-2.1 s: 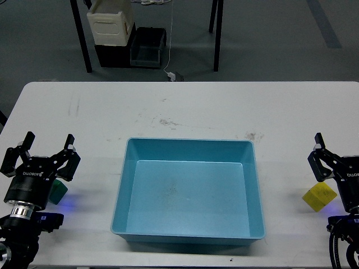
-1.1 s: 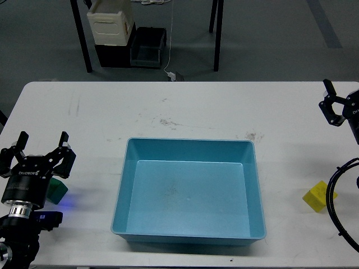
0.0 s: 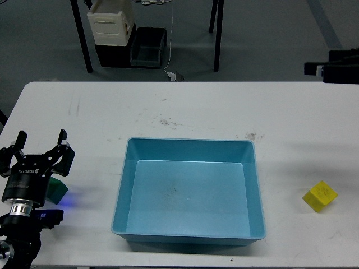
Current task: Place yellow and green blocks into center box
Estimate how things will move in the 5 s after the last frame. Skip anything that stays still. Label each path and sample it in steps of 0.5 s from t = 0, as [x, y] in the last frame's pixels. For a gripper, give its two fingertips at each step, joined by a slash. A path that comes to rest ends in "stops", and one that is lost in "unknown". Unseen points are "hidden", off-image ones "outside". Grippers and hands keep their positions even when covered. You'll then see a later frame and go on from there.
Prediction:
yellow block: [320, 197] [320, 197] [320, 197] [320, 197] [320, 196] [321, 195] [338, 160] [298, 127] [227, 123] [204, 161] [215, 190]
left gripper: [23, 132]/[63, 131] [23, 132]/[63, 131] [23, 133]/[63, 132] [23, 134]/[63, 132] [23, 135]/[63, 133] [22, 136]/[62, 134] [20, 136]/[60, 134] [19, 134]/[59, 131] [17, 132]/[57, 129] [13, 130]/[54, 126] [11, 129]/[52, 125]
right gripper: [306, 69]/[330, 55] [318, 123]/[342, 104] [315, 162]/[337, 142] [313, 200]/[333, 180] [307, 208]/[327, 186] [309, 207]/[328, 186] [330, 169]/[347, 151] [292, 138]/[306, 117] [225, 137]/[233, 111] [205, 173]/[209, 150] [216, 201]/[219, 179]

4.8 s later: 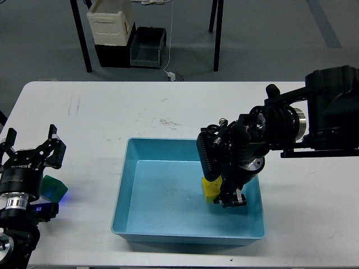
left gripper: [12, 129]/[53, 126] [8, 128]/[50, 124] [2, 125]/[43, 120] outside outside outside [45, 112]/[66, 126] [37, 153]/[57, 175] [31, 167]/[52, 190] [44, 165]/[64, 187] [40, 174]/[60, 197]
right gripper: [216, 201]/[219, 178] [217, 203]/[221, 180] [196, 185]/[200, 153] [149, 105]/[166, 85] [171, 20]/[189, 24] [283, 32]/[305, 8] [329, 73]/[353, 50] [334, 86]/[358, 64] [333, 91]/[357, 69] [336, 92]/[358, 70] [338, 93]/[358, 71]

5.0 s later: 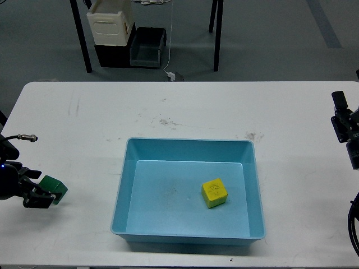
green block: [51, 189] [51, 189] [53, 189] [48, 170] [45, 67] [110, 22] [171, 109] [176, 157] [171, 181] [175, 190] [177, 192]
left gripper: [40, 174]/[60, 197] [44, 177]/[63, 196] [47, 183]/[62, 197] [42, 165]/[58, 177] [40, 63]/[57, 69] [99, 16]/[121, 29] [165, 100]/[178, 121] [174, 142]/[181, 165] [171, 157]/[174, 185] [185, 137]/[197, 163] [148, 44]/[171, 70]
right gripper: [338, 93]/[358, 71] [339, 93]/[358, 72] [340, 93]/[358, 72] [340, 94]/[358, 72] [343, 95]/[358, 74] [348, 95]/[358, 74] outside outside outside outside [354, 69]/[358, 56]

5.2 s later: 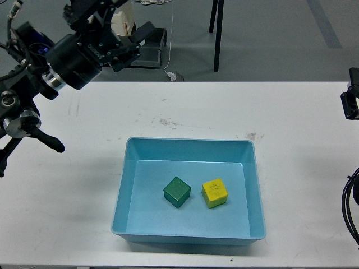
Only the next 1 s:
left gripper: [125, 0]/[151, 26] [29, 25]/[80, 53] [33, 96]/[78, 104]
right gripper: [354, 69]/[358, 56] [343, 66]/[358, 64] [330, 119]/[358, 118]

